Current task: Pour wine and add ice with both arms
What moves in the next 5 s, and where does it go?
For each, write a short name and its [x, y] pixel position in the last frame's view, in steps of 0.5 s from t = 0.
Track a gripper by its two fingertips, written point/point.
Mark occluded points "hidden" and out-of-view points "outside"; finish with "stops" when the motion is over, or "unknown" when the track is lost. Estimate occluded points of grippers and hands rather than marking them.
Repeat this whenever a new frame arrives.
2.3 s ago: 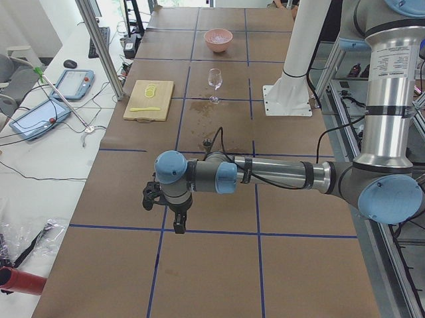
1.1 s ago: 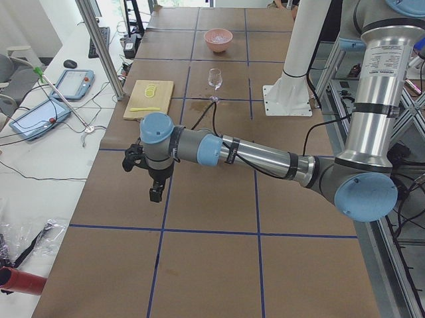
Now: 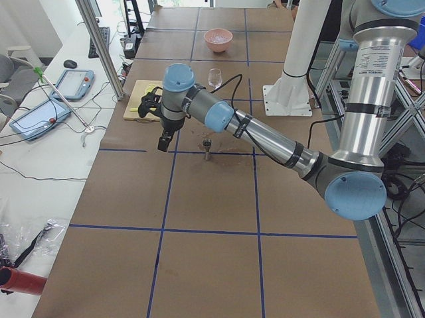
robot's left gripper: [163, 150]/[172, 132] [189, 149]/[195, 130] [209, 149]/[212, 131] [223, 144]/[223, 127] [228, 147]/[227, 132] [226, 150]/[224, 136] [221, 153]/[219, 139] [219, 155]/[217, 142] [215, 155]/[214, 141] [209, 157]/[207, 144] [207, 156]/[205, 144]
robot's right gripper: [207, 3]/outside [206, 3]/outside [206, 4]/outside [205, 4]/outside [205, 3]/outside [209, 6]/[211, 2] [210, 9]/[213, 5] [211, 13]/[214, 9] stops

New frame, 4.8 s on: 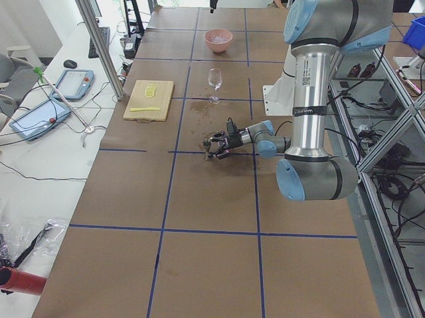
steel jigger: [207, 149] [207, 149] [207, 149] [207, 149] [204, 142] [201, 133] [197, 127] [194, 119] [191, 111] [193, 104] [194, 97]
robot's left gripper: [208, 156]/[206, 144] [206, 156]/[204, 145] [204, 156]/[203, 147] [203, 156]/[202, 149] [202, 151]/[201, 148] [197, 141]/[197, 138] [192, 129]/[192, 126] [189, 124]/[190, 120] [186, 115]/[186, 112] [185, 99]/[186, 96] [188, 96]/[189, 94]

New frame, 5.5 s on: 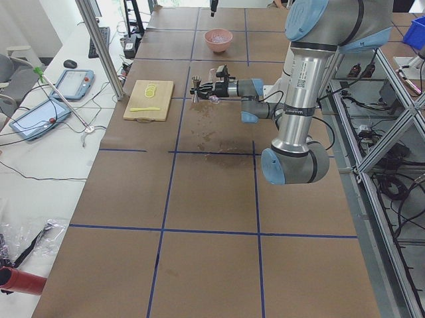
steel jigger: [196, 89] [201, 83] [206, 77] [210, 74] [212, 74] [214, 74] [213, 73] [212, 73] [211, 73] stops
robot's left gripper: [190, 93]/[191, 91] [196, 88]/[197, 86] [202, 80]/[203, 78] [204, 75]/[206, 74] [208, 74]/[209, 72] [208, 76]/[210, 75] [208, 75]/[209, 75] [207, 73]/[208, 75] [206, 74]/[208, 76] [206, 73]/[207, 75] [205, 70]/[206, 73]

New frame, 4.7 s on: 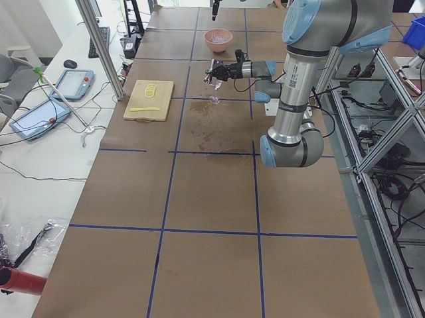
steel jigger: [211, 72] [210, 70] [210, 68] [209, 67] [209, 66] [209, 65] [209, 64] [203, 68] [200, 72] [199, 74] [198, 76]
robot's left gripper: [206, 72]/[207, 75] [205, 70]/[206, 73] [205, 67]/[205, 70] [205, 66]/[205, 70] [205, 65]/[205, 69] [205, 66]/[206, 68] [202, 65]/[204, 66] [198, 69]/[199, 69] [190, 75]/[191, 74] [191, 80]/[192, 78] [192, 85]/[194, 83]

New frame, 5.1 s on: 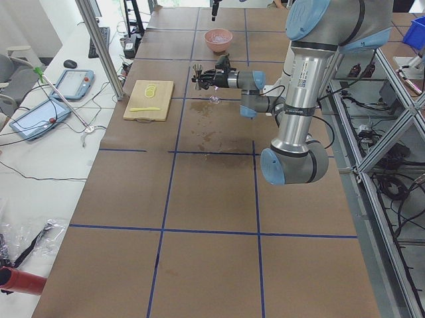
steel jigger: [198, 77] [193, 87] [188, 97] [185, 99] [184, 99] [183, 101] [184, 106] [184, 108] stops
robot's left gripper: [192, 89]/[194, 87] [186, 99]/[187, 97] [181, 103]/[183, 101] [179, 103]/[180, 101] [178, 102]/[179, 100] [178, 105]/[179, 103] [178, 109]/[180, 107] [179, 113]/[180, 110] stops
robot's right gripper: [213, 22]/[215, 17] [214, 24]/[216, 19] [215, 30]/[216, 23] [215, 35]/[215, 29] [217, 38]/[217, 32] [218, 42]/[218, 35] [219, 42]/[219, 37] [219, 42]/[219, 37] [219, 42]/[219, 38] [219, 41]/[219, 39] [218, 37]/[218, 36]

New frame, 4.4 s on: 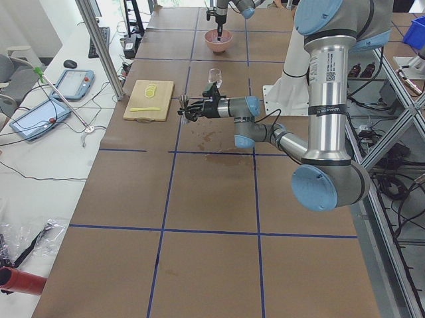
steel jigger: [184, 109] [184, 111] [183, 115] [181, 127] [187, 134] [194, 140] [201, 142] [208, 144] [215, 146] stops
clear ice cube: [218, 40] [218, 36] [217, 33] [215, 30] [213, 29] [210, 28] [209, 28] [207, 27] stops
robot's left gripper: [178, 113]/[180, 111] [178, 114]/[180, 111] [178, 118]/[179, 116] [176, 131]/[177, 129] [179, 140]/[180, 137] [190, 144]/[190, 141] [201, 145]/[201, 142] [206, 147]/[207, 144] [209, 149]/[210, 146] stops
robot's right gripper: [219, 41]/[219, 39] [218, 39]/[218, 37] [217, 33]/[217, 32] [215, 30]/[215, 29] [213, 30]/[213, 29] [211, 29]/[211, 29] [210, 29]/[210, 28] [207, 28]/[208, 28] stops

